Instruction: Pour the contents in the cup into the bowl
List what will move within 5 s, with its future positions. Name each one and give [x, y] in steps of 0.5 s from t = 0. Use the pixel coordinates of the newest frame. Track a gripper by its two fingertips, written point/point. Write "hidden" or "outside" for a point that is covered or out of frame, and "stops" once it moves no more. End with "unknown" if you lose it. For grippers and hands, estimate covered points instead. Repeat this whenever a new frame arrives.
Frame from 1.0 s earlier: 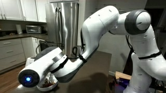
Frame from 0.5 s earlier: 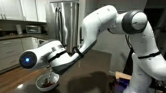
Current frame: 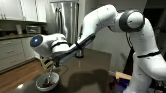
small clear glass cup: [59, 64] [62, 61] [66, 63] [70, 66] [73, 66] [75, 64] [75, 64] [73, 65] [71, 67] stops
gripper: [57, 57]/[58, 63] [61, 57]/[60, 63] [66, 60]/[65, 65] [70, 63]/[68, 67] [73, 64]/[71, 68] [76, 62]/[74, 66] [75, 62]/[73, 67] [73, 63]/[71, 68] [71, 64]/[69, 69] stops

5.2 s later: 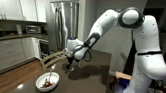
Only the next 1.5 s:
gripper: [71, 64]/[69, 69] [72, 64]/[69, 69] [74, 62]/[72, 68] [74, 59]/[71, 64]

